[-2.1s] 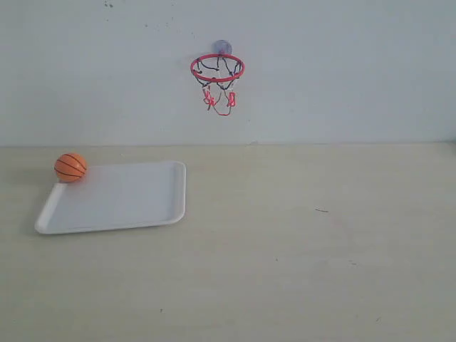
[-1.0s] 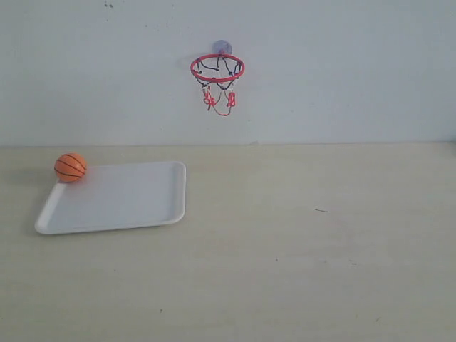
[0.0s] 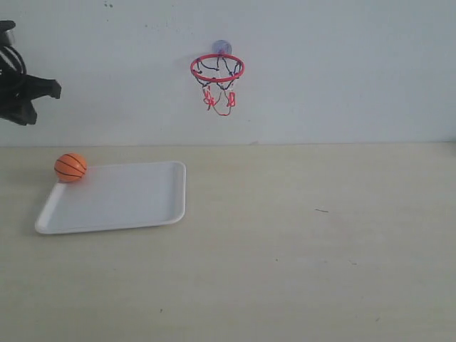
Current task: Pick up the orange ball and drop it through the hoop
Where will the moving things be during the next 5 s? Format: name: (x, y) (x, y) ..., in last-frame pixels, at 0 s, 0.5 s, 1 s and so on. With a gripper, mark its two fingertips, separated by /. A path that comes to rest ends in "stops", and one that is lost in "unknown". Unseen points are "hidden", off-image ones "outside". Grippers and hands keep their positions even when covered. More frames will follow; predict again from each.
orange mini basketball: (71, 167) (71, 167) (71, 167) (102, 130) (154, 67) (196, 39) (206, 39) (206, 36) (204, 34) (202, 34) (214, 139)
robot's left gripper: (28, 121)/(33, 121) (38, 148)/(87, 147) (47, 164)/(91, 164) (58, 172)/(87, 172) (140, 65)/(160, 48) (191, 37)/(215, 27) (198, 45)/(221, 34) (199, 40)/(223, 32) (196, 39)/(220, 32) (192, 39)/(218, 31) (186, 39)/(216, 30)

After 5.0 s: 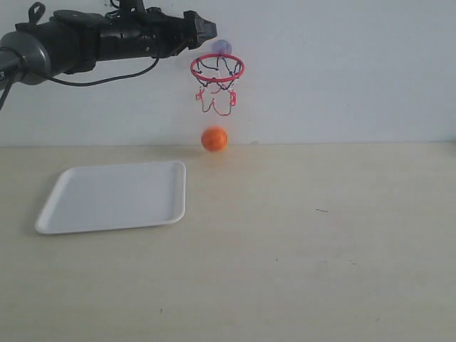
orange mini basketball: (214, 139) (190, 143) (193, 152) (196, 160) (199, 167) (198, 167) (197, 166) (197, 159) stops
robot's left gripper: (186, 39)/(216, 30) (193, 49)/(197, 47) (165, 84)/(167, 83) (152, 152)/(154, 151) (125, 254)/(127, 253) (124, 267)/(126, 266) (50, 142)/(52, 140) outside outside outside outside

